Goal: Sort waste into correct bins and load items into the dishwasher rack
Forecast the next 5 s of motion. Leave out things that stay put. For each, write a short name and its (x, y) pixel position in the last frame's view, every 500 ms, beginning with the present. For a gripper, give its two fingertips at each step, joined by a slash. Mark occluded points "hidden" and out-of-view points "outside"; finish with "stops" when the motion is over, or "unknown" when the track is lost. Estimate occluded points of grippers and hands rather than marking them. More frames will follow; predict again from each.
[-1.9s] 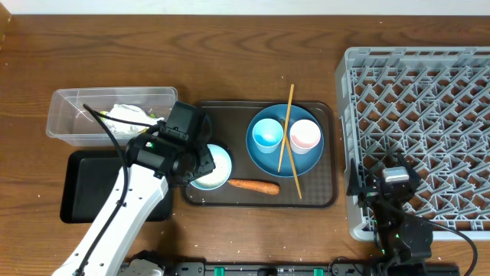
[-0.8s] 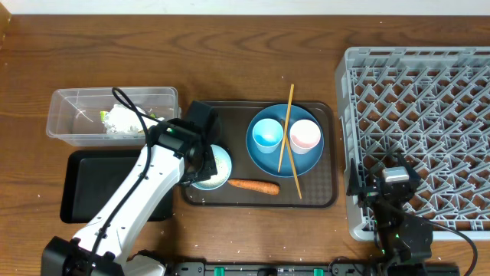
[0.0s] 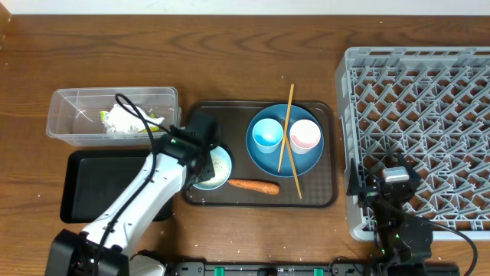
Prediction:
light blue bowl: (210, 167) (210, 167) (210, 167) (210, 167) (210, 167) (210, 167) (210, 167) (210, 166) (210, 166) (196, 163) (153, 158)
white rice: (212, 169) (212, 169) (212, 169) (212, 169) (212, 169) (212, 169) (212, 169) (212, 168) (211, 168) (198, 165) (155, 160)
robot's left gripper: (187, 174)/(199, 172) (184, 179)/(195, 176) (187, 176)/(195, 173) (187, 176)/(195, 173) (187, 177)/(195, 175) (188, 177)/(194, 175) (186, 179)/(195, 177) (190, 176)/(192, 175) (190, 173)/(191, 172) (178, 172)/(179, 172) (127, 174)/(128, 173)

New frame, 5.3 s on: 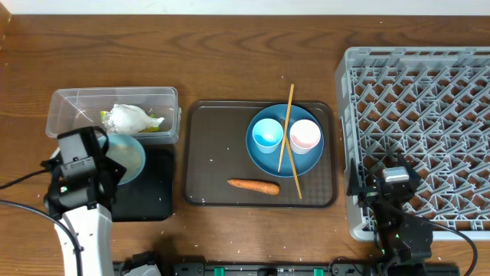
light blue bowl: (119, 159) (112, 164) (102, 165) (98, 163) (91, 156) (99, 150) (144, 135) (204, 142) (217, 154) stops
white rice: (122, 160) (114, 167) (104, 168) (102, 167) hidden (101, 153) (147, 138) (207, 145) (218, 157) (217, 161) hidden
robot's left gripper: (100, 178)/(100, 177) (93, 184)/(93, 183) (78, 179)/(79, 178) (74, 178)/(75, 177) (59, 166)/(60, 165) (68, 160)/(69, 159) (120, 134)/(121, 134) (185, 141)/(186, 141) (194, 156)/(195, 156) (185, 156)/(202, 156) (200, 143)/(220, 143)

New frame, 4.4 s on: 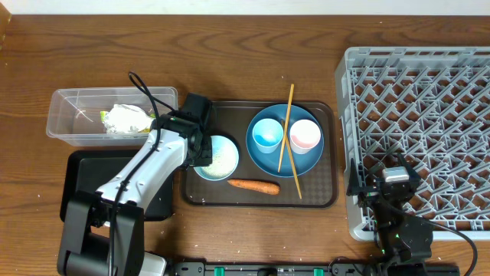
light blue bowl: (216, 158) (216, 158) (216, 158) (216, 158) (216, 158) (216, 158) (213, 160) (209, 163) (207, 162) (205, 158) (209, 159)
white rice: (217, 161) hidden hidden hidden hidden hidden hidden (210, 166) stops
robot's left gripper: (186, 158)/(202, 157) (196, 139)/(215, 138) (217, 160)/(235, 164) (224, 170)/(241, 174) (222, 168)/(238, 173) (226, 169)/(237, 172) (228, 169)/(235, 171) (229, 169)/(231, 170) (228, 165)/(229, 165) (217, 157)/(222, 157) (197, 154)/(205, 154)

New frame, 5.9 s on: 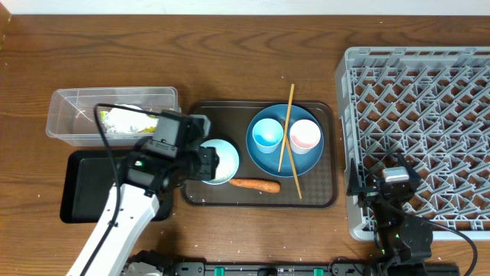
light blue bowl: (216, 162) (216, 162) (216, 162) (215, 161) (211, 159) (179, 152) (145, 147) (137, 156) (126, 156) (117, 159) (115, 162)
white rice: (217, 164) hidden hidden hidden hidden hidden (147, 153) hidden (135, 192) (130, 193) (126, 194)
robot's left gripper: (202, 158)/(219, 159) (224, 163)/(240, 167) (230, 168)/(242, 171) (233, 168)/(234, 168) (233, 164)/(234, 164) (204, 145)/(205, 145) (167, 138)/(168, 138) (150, 145)/(151, 145) (133, 147)/(134, 147) (119, 152)/(119, 152) (119, 152)/(119, 152)

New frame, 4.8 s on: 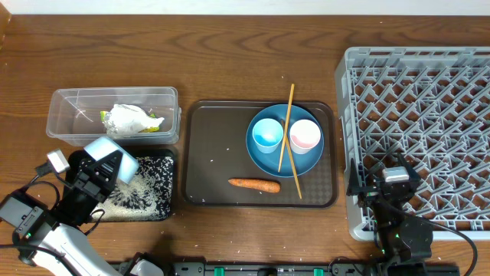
light blue bowl: (112, 160) (120, 166) (117, 166) (115, 167) (113, 167) (113, 168) (114, 166) (115, 163) stops

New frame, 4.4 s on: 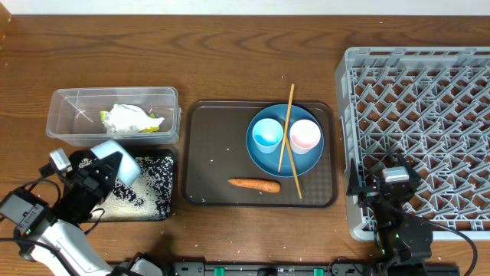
light blue bowl: (116, 163) (117, 162) (118, 160) (126, 160) (152, 163) (193, 168) (208, 164) (208, 156) (216, 153) stops
robot's left gripper: (119, 153)/(119, 153) (120, 151)/(120, 151) (120, 151)/(120, 151) (120, 151)/(120, 150) (157, 151)/(157, 151) (209, 156)/(210, 156) (229, 161)/(230, 161) (229, 155)/(230, 156) (217, 151)/(241, 154) (215, 156)/(223, 157) (236, 170)/(237, 170)

